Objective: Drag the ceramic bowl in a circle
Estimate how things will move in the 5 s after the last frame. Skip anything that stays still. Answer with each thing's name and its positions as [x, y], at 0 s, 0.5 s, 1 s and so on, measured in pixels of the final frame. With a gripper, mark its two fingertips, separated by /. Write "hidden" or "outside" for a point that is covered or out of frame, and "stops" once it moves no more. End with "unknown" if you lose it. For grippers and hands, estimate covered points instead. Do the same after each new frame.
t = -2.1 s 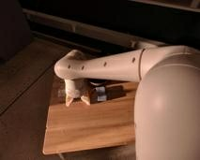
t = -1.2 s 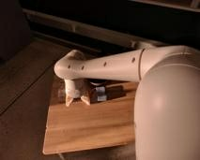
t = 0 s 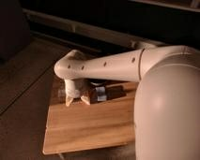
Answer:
robot's right gripper: [70, 105]/[90, 103] [73, 91]/[93, 89] [75, 88]/[94, 85] [77, 79]/[96, 77] [86, 72]/[104, 69] [99, 70]/[115, 69] [102, 71]/[117, 70] [101, 71]/[117, 71] [100, 74]/[114, 76] [105, 76]/[119, 78] [102, 78]/[115, 80]

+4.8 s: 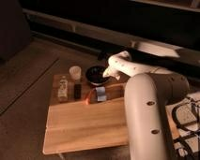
dark ceramic bowl: [98, 76] [98, 76] [96, 75] [100, 77] [105, 78] [106, 78] [102, 77] [97, 75] [94, 74] [101, 77] [109, 77]
blue snack packet: [101, 94] [101, 94] [101, 94] [102, 95] [103, 97] stops
robot's right gripper: [103, 77]/[117, 78] [102, 80]/[111, 81] [108, 77]/[109, 77] [105, 78]/[106, 78] [116, 77]/[118, 77] [120, 76]/[121, 76] [113, 72]/[114, 72] [106, 68]/[107, 68] [103, 68]/[104, 68] [109, 73]/[110, 73] [124, 72]/[125, 72]

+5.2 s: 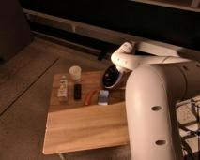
dark ceramic bowl: [112, 77] [105, 73] [98, 74] [90, 74] [93, 78] [102, 79] [107, 76] [104, 71] [91, 71] [84, 72] [87, 75]
white paper cup: [75, 73] [75, 73] [74, 73] [73, 73] [71, 73] [71, 73] [71, 73] [71, 73] [70, 73] [67, 74] [66, 74]
robot's right gripper: [123, 71]/[124, 71] [115, 68]/[116, 67] [108, 68]/[109, 68] [100, 70]/[101, 69] [105, 74]/[106, 74] [117, 76]/[118, 76] [119, 71]/[120, 71] [112, 64]/[113, 64] [98, 65]/[99, 64] [92, 65]/[93, 65] [103, 70]/[104, 70]

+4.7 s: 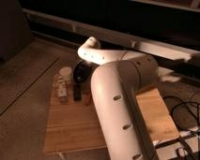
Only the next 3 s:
dark ceramic bowl: [82, 72] [90, 76] [97, 79] [100, 78] [104, 77] [98, 76] [88, 75]
robot's right gripper: [95, 66]/[96, 66] [107, 72]/[108, 72] [107, 72]/[108, 72] [115, 71]/[116, 71] [115, 69]/[116, 69] [107, 67]/[108, 67] [97, 68]/[98, 68]

